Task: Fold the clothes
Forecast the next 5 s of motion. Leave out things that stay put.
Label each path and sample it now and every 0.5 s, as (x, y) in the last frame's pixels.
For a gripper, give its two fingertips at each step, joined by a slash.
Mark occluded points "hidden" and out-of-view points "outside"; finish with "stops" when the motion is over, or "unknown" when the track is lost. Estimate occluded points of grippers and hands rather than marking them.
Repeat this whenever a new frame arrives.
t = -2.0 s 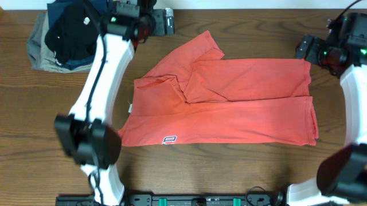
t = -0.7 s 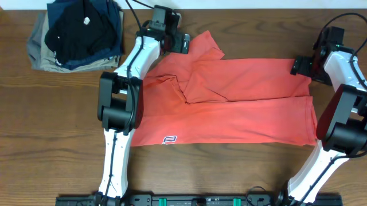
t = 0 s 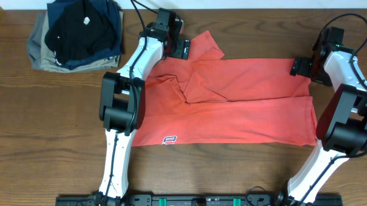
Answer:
red t-shirt: (219, 100) (219, 100) (219, 100) (219, 100) (219, 100) (219, 101) (219, 103) (219, 106) (220, 112) (219, 116) (214, 119)
robot's left gripper: (167, 47)/(187, 51) (173, 53)/(179, 54) (176, 53)/(177, 53) (176, 53)/(177, 53) (176, 53)/(177, 53) (172, 49)/(173, 49) (164, 60)/(165, 60) (150, 76)/(150, 76) (131, 79)/(132, 79) (134, 101)/(134, 101) (133, 115)/(133, 115)
robot's right gripper: (296, 72)/(321, 80) (297, 72)/(322, 80) (301, 64)/(326, 73) (296, 63)/(315, 69) (304, 66)/(304, 66) (307, 71)/(307, 71) (316, 71)/(316, 71) (318, 75)/(318, 75) (323, 80)/(323, 80) (326, 84)/(326, 84) (329, 100)/(329, 100)

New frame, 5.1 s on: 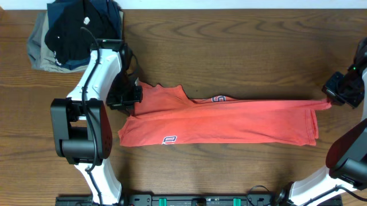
red t-shirt: (213, 120) (211, 123) (210, 123) (210, 123) (210, 123) (210, 123) (210, 123) (212, 123) (213, 124) (213, 124) (199, 124)
robot's left gripper: (132, 116)/(132, 116) (131, 129)/(131, 128) (127, 132)/(135, 132) (125, 122)/(134, 121) (157, 122)/(158, 122) (152, 134)/(152, 134) (129, 135)/(129, 134) (111, 134)/(112, 133) (154, 119)/(155, 119) (162, 128)/(163, 128) (141, 126)/(142, 126)
robot's right gripper: (330, 103)/(330, 103) (332, 111)/(332, 111) (314, 115)/(329, 127) (307, 106)/(330, 125) (299, 110)/(300, 111) (293, 123)/(295, 124) (293, 130)/(296, 131) (302, 135)/(305, 137) (296, 125)/(309, 133) (299, 128)/(303, 131) (292, 124)/(309, 135)

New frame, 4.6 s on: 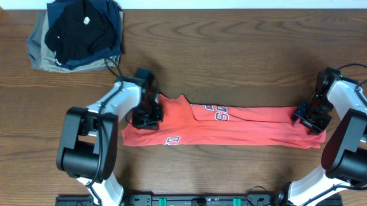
red t-shirt: (213, 124) (194, 124) (184, 125) (178, 126) (173, 126) (173, 127) (173, 127) (171, 127) (169, 127) (167, 127) (175, 128)
robot's left gripper: (157, 129)/(157, 129) (136, 126)/(136, 126) (130, 127)/(130, 127) (121, 130)/(121, 130) (116, 132)/(116, 132) (115, 132)/(116, 132) (111, 130)/(111, 130) (100, 132)/(124, 117) (104, 132)/(127, 116) stops
robot's right gripper: (294, 125)/(308, 134) (293, 124)/(304, 130) (281, 120)/(287, 124) (296, 129)/(302, 132) (270, 117)/(275, 119) (262, 131)/(267, 133) (276, 122)/(290, 127) (286, 105)/(310, 119) (267, 116)/(285, 129) (247, 120)/(262, 130) (255, 133)/(255, 133)

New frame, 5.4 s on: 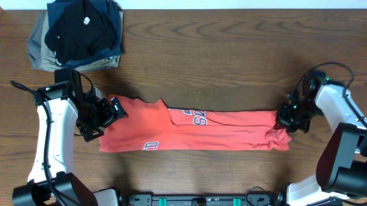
red t-shirt: (184, 128) (188, 127) (173, 127) (169, 127) stops
robot's right gripper: (278, 129)/(278, 129) (274, 123)/(275, 123) (238, 117)/(238, 117) (216, 119)/(220, 119) (197, 122)/(216, 123) (214, 116)/(233, 117) (223, 127)/(225, 127) (208, 133)/(210, 133) (197, 132)/(202, 132) (189, 133)/(195, 133) (177, 134)/(187, 134)

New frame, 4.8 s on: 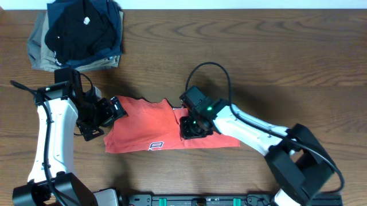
red t-shirt: (169, 126) (169, 126) (169, 126) (169, 126) (169, 126) (170, 126) (172, 127) (170, 130) (162, 126) (168, 125) (181, 127)
robot's left gripper: (104, 131)/(127, 116) (104, 132)/(127, 116) (99, 122)/(122, 107) (99, 120)/(118, 106) (106, 120)/(124, 108) (118, 117)/(134, 107) (127, 124)/(132, 121) (123, 129)/(123, 128) (115, 117)/(115, 117) (161, 113)/(162, 113) (185, 118)/(186, 118)
robot's right gripper: (181, 136)/(188, 135) (178, 115)/(204, 114) (258, 85)/(287, 94) (305, 88)/(331, 106) stops

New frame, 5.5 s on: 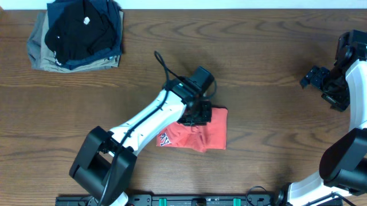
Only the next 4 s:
red t-shirt: (194, 128) (194, 128) (194, 128) (194, 128) (194, 128) (197, 129) (197, 130) (198, 134) (198, 136)
robot's left gripper: (202, 122)/(207, 122) (203, 131)/(214, 130) (178, 123)/(191, 122) (171, 121)/(195, 121) (187, 129)/(200, 130) (202, 145)/(205, 146) (205, 152)/(215, 155) (221, 157)/(231, 161) (210, 125)/(222, 127)

